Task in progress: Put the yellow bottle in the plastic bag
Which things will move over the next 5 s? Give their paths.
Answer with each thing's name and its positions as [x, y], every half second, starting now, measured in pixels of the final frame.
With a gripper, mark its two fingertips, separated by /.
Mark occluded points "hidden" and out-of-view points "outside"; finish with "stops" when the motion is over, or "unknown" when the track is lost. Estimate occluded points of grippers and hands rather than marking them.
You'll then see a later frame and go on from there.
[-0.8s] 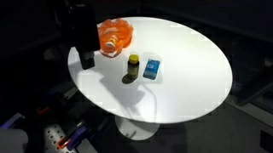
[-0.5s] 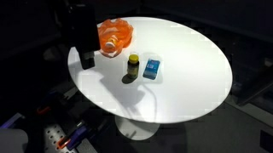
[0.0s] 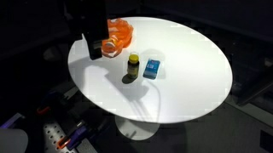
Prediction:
dark bottle with yellow cap and label: [133, 67] [133, 67] [133, 67] [133, 67] [133, 67] [133, 67] [130, 60] [124, 46] [119, 32] [116, 30] [111, 28]
black robot gripper: [78, 39]/[96, 59] [95, 43]/[113, 61] [112, 47]/[129, 64] [118, 49]/[135, 63] [121, 50]/[138, 62] [124, 55]/[138, 61] [123, 51]/[135, 54] [118, 37]/[129, 40] [112, 24]/[122, 27] [110, 21]/[120, 25] [104, 20]/[114, 22]

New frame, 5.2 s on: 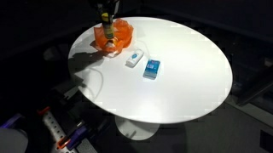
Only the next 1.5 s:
dark bottle with yellow cap and label: [107, 26] [101, 28] [101, 34] [103, 36]
black robot gripper: [101, 19]/[111, 20] [94, 21]/[104, 22] [94, 25]/[105, 27] [91, 19]/[108, 22]

